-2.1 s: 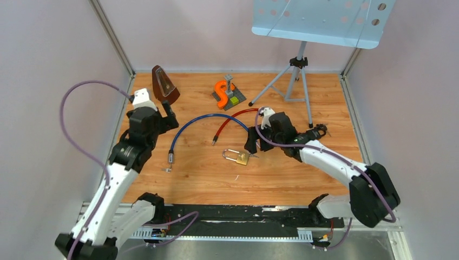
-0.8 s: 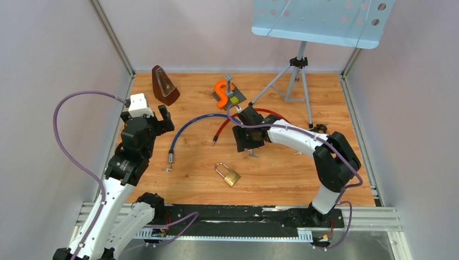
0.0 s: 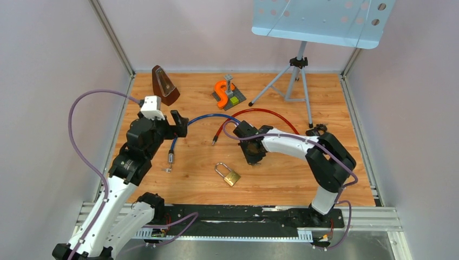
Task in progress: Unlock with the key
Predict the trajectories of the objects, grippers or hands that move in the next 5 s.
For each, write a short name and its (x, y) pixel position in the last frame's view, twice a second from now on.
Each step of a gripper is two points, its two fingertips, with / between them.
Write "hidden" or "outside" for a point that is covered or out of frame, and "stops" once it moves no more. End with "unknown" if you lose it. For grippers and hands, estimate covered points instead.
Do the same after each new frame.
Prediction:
silver keys on a ring: hidden hidden (231, 147) hidden (224, 144) (220, 128) (230, 121) (232, 124) (234, 127) (241, 127) (252, 133)
robot's left gripper: (166, 119)/(187, 118) (205, 144)/(218, 138) (222, 143)/(230, 136) (232, 145)/(235, 143) (229, 136)/(229, 136) (222, 114)/(222, 114) (230, 110)/(230, 110) (233, 110)/(233, 110) (234, 110)/(234, 110) (223, 108)/(230, 112) (212, 134)/(231, 133)
robot's right gripper: (252, 163)/(252, 163) (243, 152)/(243, 152) (232, 153)/(232, 152) (231, 154)/(231, 154) (229, 156)/(232, 150) (234, 140)/(241, 132) (238, 120)/(242, 114) (235, 120)/(236, 117) (234, 120)/(234, 119) (241, 122)/(242, 122) (253, 130)/(253, 130)

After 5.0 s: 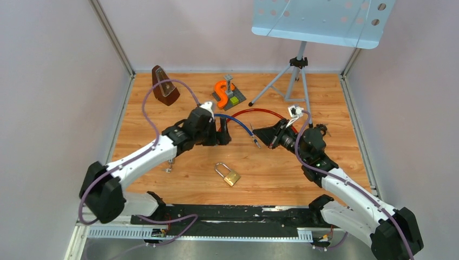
brass padlock: (228, 175) (228, 175) (227, 175) (221, 174) (219, 172) (217, 170) (208, 160) (202, 150) stops
silver keys on a ring: (253, 134) (258, 136) (263, 136) (263, 136) (264, 136) (264, 136) (264, 137) (264, 139) (262, 141) stops
robot's left gripper: (212, 139)/(230, 139) (224, 164)/(239, 173) (224, 174)/(234, 181) (212, 154)/(219, 158) (196, 154)/(213, 159) (199, 170)/(208, 173) (190, 143)/(199, 145) (185, 136)/(205, 135) (190, 151)/(209, 146) (193, 154)/(207, 149) (194, 154)/(207, 151)
robot's right gripper: (253, 130)/(254, 130) (259, 132)/(259, 132) (264, 132)/(264, 132) (264, 133)/(264, 133) (265, 133)/(265, 133) (265, 133)/(266, 133) (265, 134)/(265, 134) (265, 136)/(265, 136) (264, 137)/(264, 137) (263, 137)/(263, 137) (260, 138)/(260, 138)

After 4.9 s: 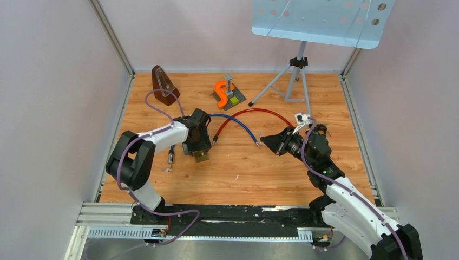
brass padlock: (202, 150) (201, 151) (209, 144) (216, 140) (217, 139) (216, 138) (216, 138) (217, 138) (218, 138) (218, 137) (221, 134)
silver keys on a ring: (260, 141) (257, 141) (246, 151) (231, 156) (228, 156) (228, 154) (228, 154) (227, 153) (226, 151) (227, 149) (231, 146)
robot's left gripper: (193, 154)/(207, 150) (195, 154)/(207, 152) (204, 147)/(215, 141) (213, 143)/(222, 134) (213, 142)/(222, 133) (212, 140)/(221, 131) (212, 140)/(221, 131) (212, 140)/(220, 131) (211, 141)/(220, 132) (215, 140)/(223, 131) (220, 137)/(226, 129)
robot's right gripper: (261, 138)/(261, 138) (258, 138)/(258, 138) (246, 147)/(246, 147) (229, 153)/(230, 153) (227, 152)/(227, 152) (227, 149)/(227, 149) (227, 149)/(227, 148) (227, 149)/(227, 149) (225, 148)/(225, 148) (225, 143)/(226, 143) (231, 140)/(231, 140)

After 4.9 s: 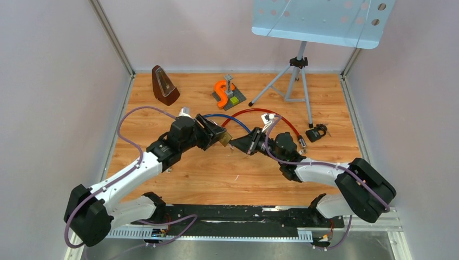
brass padlock: (222, 134) (220, 129) (220, 130) (222, 131) (226, 133) (231, 136) (230, 135) hidden hidden (212, 160) (209, 161)
silver keys on a ring: (231, 146) (230, 144) (229, 146) hidden (233, 153) (242, 154) hidden hidden hidden hidden (222, 168)
robot's left gripper: (219, 138)/(225, 129) (220, 132)/(225, 126) (217, 132)/(224, 126) (218, 135)/(226, 129) (206, 124)/(218, 119) (211, 129)/(221, 126) (221, 127)/(221, 127) (218, 134)/(218, 134) (216, 145)/(216, 145) (205, 154)/(205, 154) (181, 163)/(195, 151)
robot's right gripper: (230, 140)/(230, 140) (229, 139)/(229, 139) (233, 140)/(237, 138) (221, 140)/(228, 135) (227, 143)/(228, 142) (233, 143)/(234, 143) (232, 146)/(233, 145) (232, 149)/(234, 148) (233, 152)/(235, 151) (226, 168)/(236, 156) (273, 128)/(294, 130)

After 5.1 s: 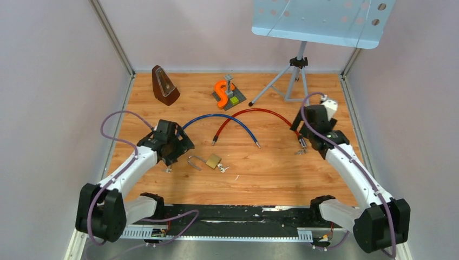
black padlock: hidden (316, 134) (314, 134) (310, 138) (289, 140) (247, 157) (241, 154) stops
black-headed keys: hidden hidden hidden hidden hidden (322, 129) (322, 129) (322, 129) (322, 129) (319, 131) (321, 138)
robot's left gripper: (176, 159)/(192, 147) (153, 126)/(175, 120) (152, 132)/(174, 128) stops
robot's right gripper: (295, 125)/(315, 133) (314, 129)/(327, 141) (309, 127)/(320, 139) (312, 138)/(319, 146) (278, 135)/(288, 138) (240, 158)/(250, 156) (237, 150)/(251, 146) (315, 113)/(324, 118) (323, 118)/(330, 124) (319, 125)/(323, 128) (324, 138)/(325, 139)

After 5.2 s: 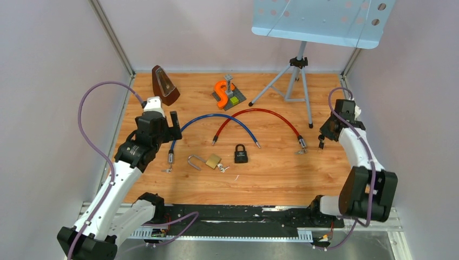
black-headed keys: (321, 141) (284, 139) (244, 146) (231, 146) (230, 147) (235, 145) (241, 143) (241, 145) (247, 145) (258, 143) (267, 141)
robot's left gripper: (156, 131)/(177, 128) (177, 127)/(196, 127) (212, 132)/(227, 135) (226, 138)/(234, 138) (232, 140)/(232, 140) (234, 131)/(234, 131) (240, 131)/(240, 131) (243, 132)/(243, 132) (237, 127)/(244, 132) (211, 127)/(228, 125) (222, 146)/(241, 142)
robot's right gripper: (323, 133)/(324, 133) (274, 132)/(275, 132) (236, 146)/(237, 145) (229, 146)/(230, 145) (228, 148)/(233, 144) (247, 145)/(250, 140) (246, 148)/(247, 142) (243, 141)/(243, 138) (245, 139)/(245, 138) (262, 135)/(262, 135) (268, 135)/(269, 135)

